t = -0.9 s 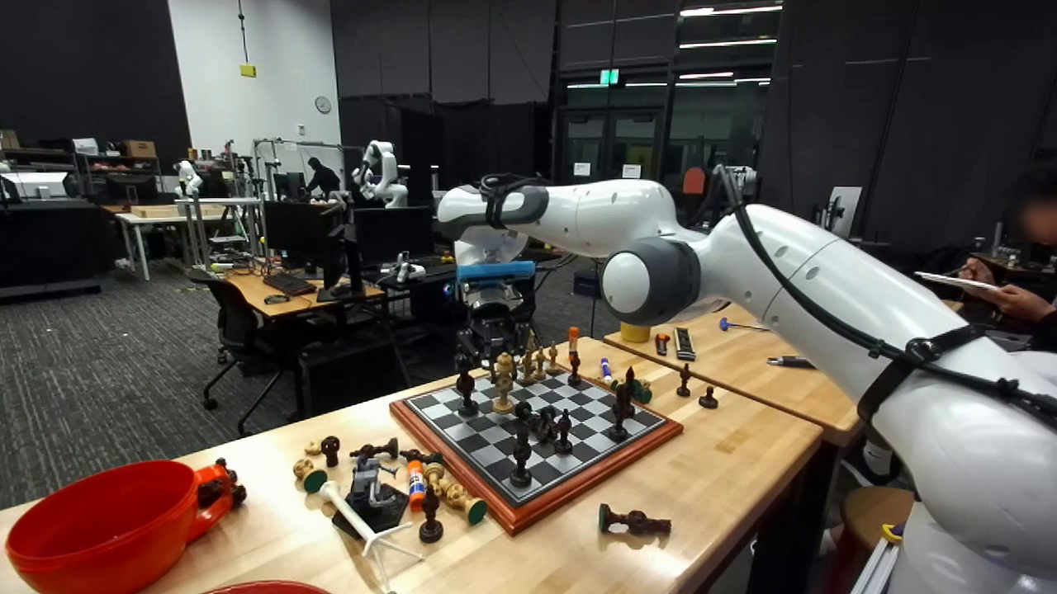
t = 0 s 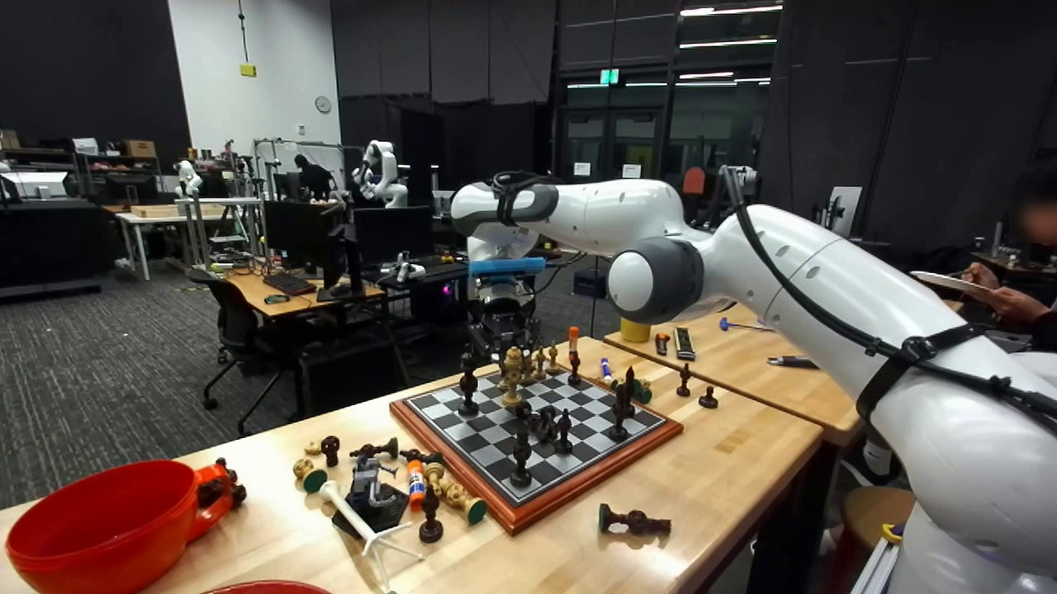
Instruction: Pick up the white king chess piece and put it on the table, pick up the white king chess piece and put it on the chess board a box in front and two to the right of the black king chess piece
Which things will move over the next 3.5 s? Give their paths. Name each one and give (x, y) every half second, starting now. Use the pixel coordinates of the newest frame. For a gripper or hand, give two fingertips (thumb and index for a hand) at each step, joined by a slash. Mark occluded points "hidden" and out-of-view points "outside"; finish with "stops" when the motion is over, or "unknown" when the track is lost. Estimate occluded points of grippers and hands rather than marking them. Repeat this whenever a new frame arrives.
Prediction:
human hand on the left: (966, 274)/(960, 277) (970, 275)/(964, 278) (971, 265)/(964, 267) (959, 266)/(951, 267) (959, 261)/(950, 262) (966, 251)/(954, 251) outside outside
human hand on the right: (981, 289)/(961, 292) (978, 287)/(963, 292) (990, 287)/(972, 297) (994, 287)/(972, 298) (1001, 289)/(977, 299) (1010, 292)/(987, 302) outside outside
gripper: (523, 372)/(505, 374) (530, 374)/(513, 376) (530, 376)/(512, 378) (532, 375)/(508, 378) (542, 367)/(495, 374) (539, 358)/(491, 364) (539, 324)/(492, 328) (548, 274)/(503, 281)

